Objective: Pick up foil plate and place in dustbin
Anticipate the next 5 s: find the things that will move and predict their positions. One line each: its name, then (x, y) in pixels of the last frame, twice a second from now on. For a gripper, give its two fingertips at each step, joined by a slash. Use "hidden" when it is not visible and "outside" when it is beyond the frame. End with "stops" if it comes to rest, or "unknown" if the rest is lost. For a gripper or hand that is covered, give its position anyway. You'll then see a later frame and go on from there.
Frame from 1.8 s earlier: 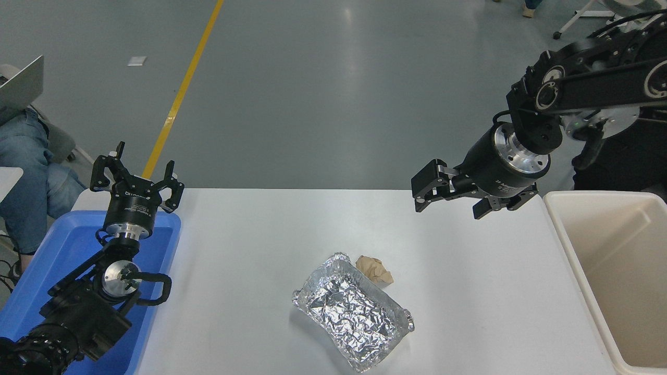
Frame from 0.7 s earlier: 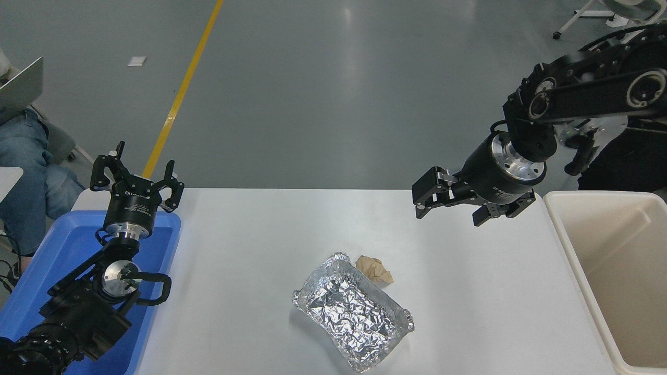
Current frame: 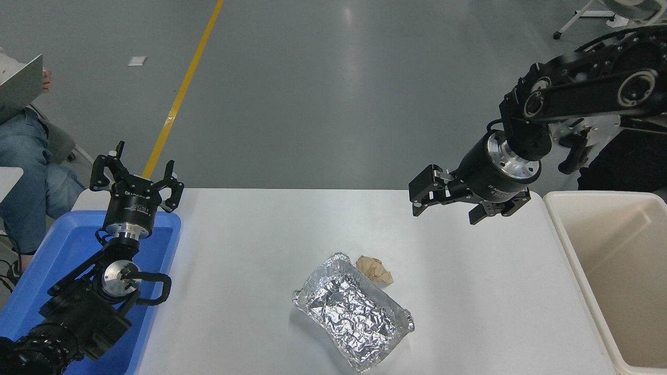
aluminium foil plate: (353, 311) (353, 311) (353, 311) (353, 311) (353, 311) (353, 311) (353, 311) (353, 311) (348, 296) (334, 274) (329, 237)
crumpled brown paper: (373, 272) (373, 272) (373, 272) (373, 272) (373, 272) (373, 272) (373, 272) (373, 272) (405, 261) hidden (418, 256)
robot's right gripper: (420, 209)/(472, 218) (397, 228)/(446, 231) (384, 252)/(427, 243) (389, 264)/(429, 258) (376, 275)/(415, 271) (367, 290)/(406, 284) (368, 303)/(403, 295) (385, 302)/(385, 302) (386, 304)/(386, 304) (370, 285)/(370, 285) (357, 251)/(357, 251)

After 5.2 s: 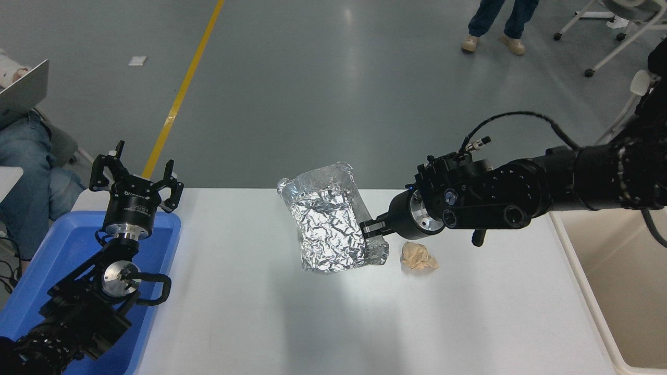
aluminium foil plate: (331, 219) (372, 163) (412, 125) (490, 101) (588, 115) (642, 180) (658, 246) (630, 280) (595, 289) hidden hidden
robot's right gripper: (372, 226)/(372, 226) (419, 168)/(419, 168) (443, 145)/(443, 145) (527, 117)/(527, 117) (643, 131)/(643, 131) outside outside outside (640, 191)/outside (510, 139)/(548, 161) (441, 175)/(486, 188)

